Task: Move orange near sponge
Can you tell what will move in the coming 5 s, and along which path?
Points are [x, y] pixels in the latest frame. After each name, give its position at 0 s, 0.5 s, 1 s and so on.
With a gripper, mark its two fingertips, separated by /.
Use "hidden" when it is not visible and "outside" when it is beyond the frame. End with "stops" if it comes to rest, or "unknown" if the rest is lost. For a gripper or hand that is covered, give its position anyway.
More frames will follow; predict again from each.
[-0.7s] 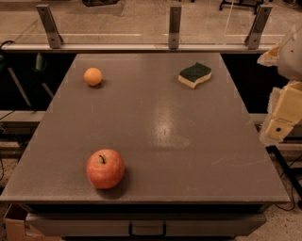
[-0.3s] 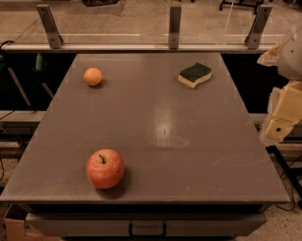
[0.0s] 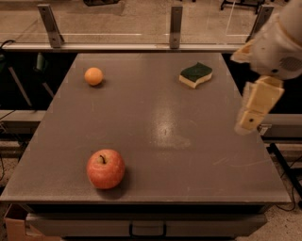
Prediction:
small orange: [94, 76] [93, 77] [93, 77] [93, 76] [93, 76] [93, 76] [93, 77] [93, 76] [93, 76] [99, 73] [118, 65]
robot gripper: [241, 131]/[232, 58] [185, 115]/[175, 50] [165, 109]/[155, 48] [146, 102]/[144, 44] [127, 96]/[133, 44] [112, 92]/[124, 46] [101, 90]/[117, 49] [92, 87]/[104, 57] [83, 84]/[92, 65] [89, 78]/[96, 65] [108, 70]/[115, 56]

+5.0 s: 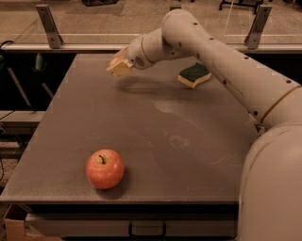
small orange: [118, 65] [128, 63] [138, 62] [167, 57] [191, 56] [207, 60] [209, 71] [208, 76] [209, 79] [207, 79] [205, 80]
robot gripper: [108, 70]/[115, 56] [118, 69]/[125, 54] [128, 67]/[136, 52] [156, 61]/[166, 47] [180, 59]/[191, 45] [196, 63]/[207, 49] [199, 74]/[208, 60] [198, 79]/[206, 65] [199, 81]/[207, 68] [196, 83]/[205, 69] [191, 94]/[213, 58]

